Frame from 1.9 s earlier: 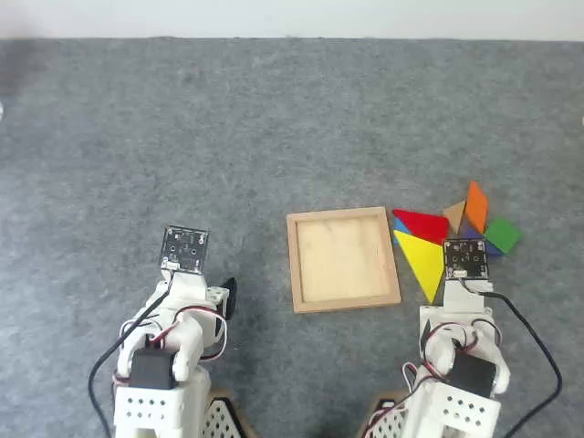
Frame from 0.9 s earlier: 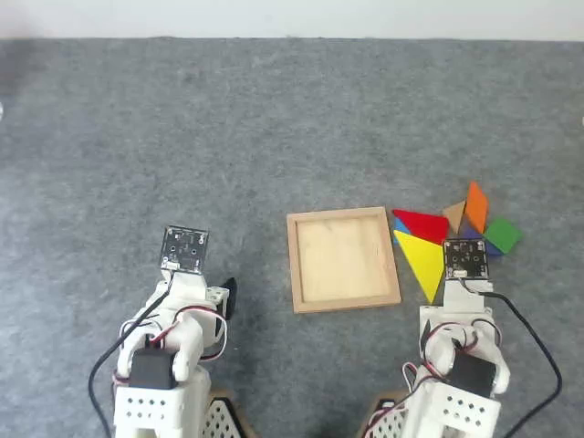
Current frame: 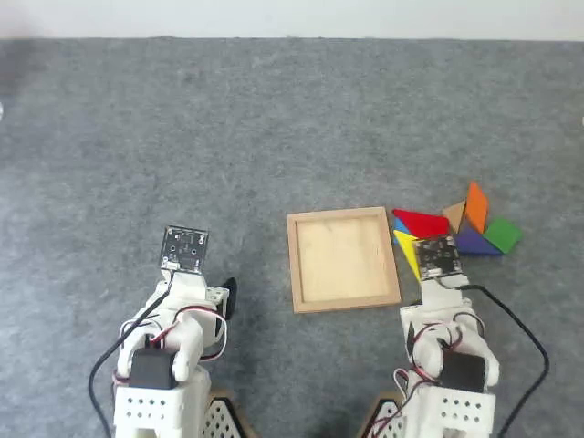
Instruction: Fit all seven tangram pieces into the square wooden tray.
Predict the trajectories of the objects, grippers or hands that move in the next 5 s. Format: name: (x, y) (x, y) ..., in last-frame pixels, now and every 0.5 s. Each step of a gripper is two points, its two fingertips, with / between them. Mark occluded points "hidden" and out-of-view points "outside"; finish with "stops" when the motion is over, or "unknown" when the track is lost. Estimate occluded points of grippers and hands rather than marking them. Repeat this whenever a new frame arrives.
large yellow triangle: (423, 261) (423, 261) (423, 261) (423, 261) (422, 246) (425, 252) (427, 251) (429, 248) (431, 246) (428, 246) (423, 247)
left gripper: (195, 274)/(233, 278) (188, 255)/(213, 259) (193, 247)/(226, 254) (188, 224)/(243, 229) (162, 228)/(215, 220) stops
right gripper: (430, 283)/(439, 281) (426, 286)/(439, 278) (428, 263)/(447, 251) (412, 254)/(436, 235) (412, 251)/(438, 234) (412, 253)/(443, 239) (418, 251)/(451, 243) (418, 248)/(449, 239) (419, 245)/(447, 236) (416, 244)/(444, 236) (412, 244)/(440, 237)

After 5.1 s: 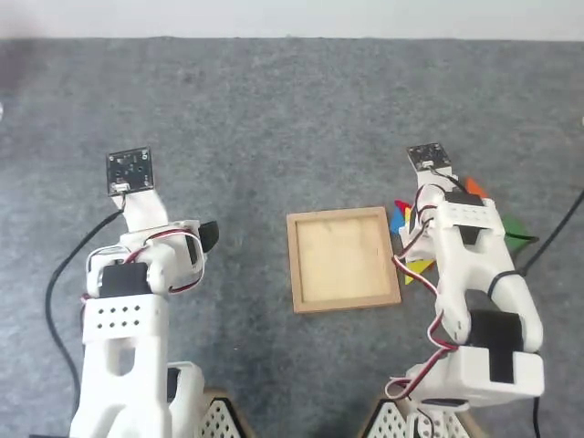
square wooden tray: (343, 260) (343, 260) (343, 260) (343, 260) (338, 259) (331, 259) stops
large yellow triangle: (422, 247) (383, 250) (344, 252) (323, 262) (314, 264) (308, 270) (308, 275) (306, 273) (304, 270) stops
right gripper: (412, 244)/(439, 237) (373, 248)/(398, 239) (334, 253)/(358, 241) (312, 263)/(336, 248) (302, 265)/(326, 249) (295, 271)/(319, 254) (294, 275)/(319, 256) (292, 271)/(320, 250) (290, 264)/(321, 242) (303, 252)/(335, 231) (326, 236)/(358, 216)

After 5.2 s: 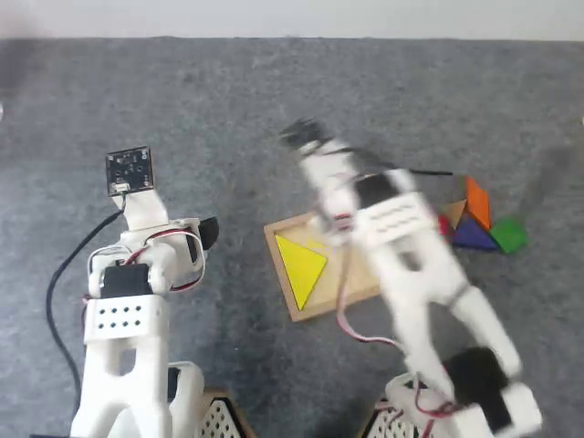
large red triangle: (424, 228) hidden hidden hidden (423, 252) (425, 253) (427, 255) (429, 257) (431, 255) stops
dark purple triangle: (470, 236) hidden hidden hidden (470, 240) (472, 243) (474, 248) (477, 252) stops
right gripper: (336, 230)/(367, 211) (397, 245)/(427, 228) (392, 248)/(421, 228) (401, 239)/(430, 222) (409, 229)/(439, 217) (413, 230)/(443, 221) (416, 234)/(447, 228) (418, 238)/(450, 235) (398, 224)/(431, 221) (377, 210)/(410, 207) (375, 213)/(406, 210)

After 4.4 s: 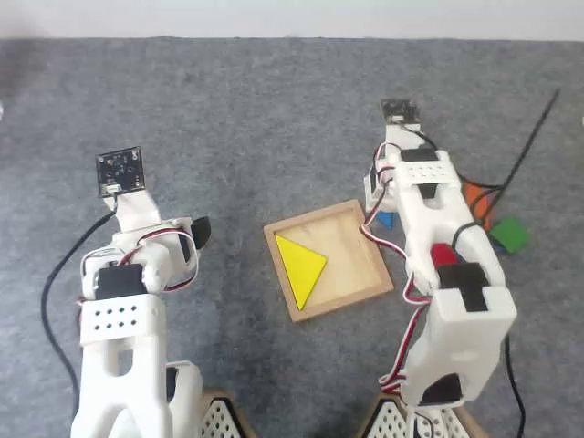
small light blue triangle: (386, 214) (386, 217) (387, 219) (374, 231) (343, 258) (329, 273) (327, 281) (324, 288) (323, 289) (317, 296) (317, 297)
right gripper: (377, 209)/(411, 206) (375, 212)/(407, 210) (373, 215)/(404, 213) (360, 228)/(387, 223) (328, 255)/(350, 242) (316, 268)/(338, 257) (319, 270)/(341, 269) (322, 272)/(344, 281) (319, 275)/(343, 284) (305, 278)/(335, 288) (351, 263)/(382, 267)

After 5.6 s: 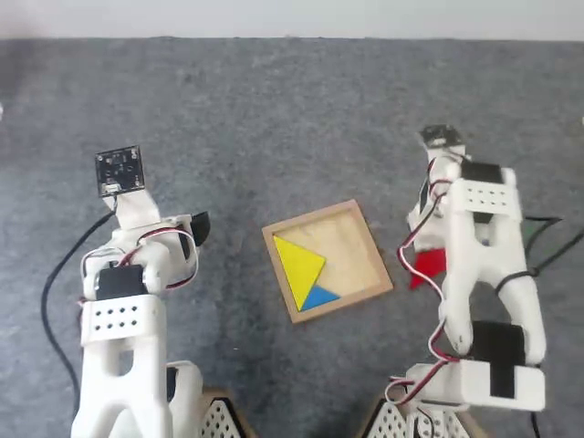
orange parallelogram: hidden hidden hidden hidden hidden hidden hidden (477, 204) hidden (336, 225) (333, 240)
right gripper: (423, 239)/(456, 233) (421, 242)/(454, 237) (419, 245)/(452, 241) (420, 237)/(453, 233) (437, 220)/(467, 209) (450, 209)/(479, 196) (458, 207)/(488, 197) (465, 205)/(487, 198) (422, 191)/(440, 179) (366, 213)/(370, 196) (343, 244)/(332, 228)

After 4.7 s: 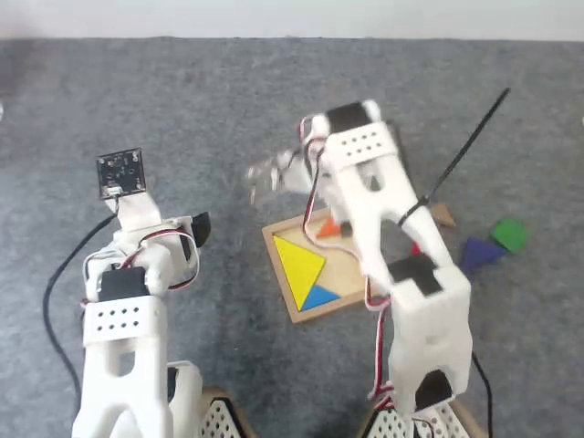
orange parallelogram: (336, 225) (331, 250) (340, 255) (348, 263) (351, 252) (352, 251) (329, 234) (338, 225) (349, 235) stops
right gripper: (342, 233)/(339, 214) (343, 252)/(328, 238) (349, 253)/(331, 243) (356, 255)/(337, 249) (360, 249)/(341, 241) (361, 248)/(342, 241) (338, 240)/(330, 223) (334, 232)/(345, 215) (337, 231)/(356, 222) (341, 230)/(364, 227) (336, 230)/(366, 227)

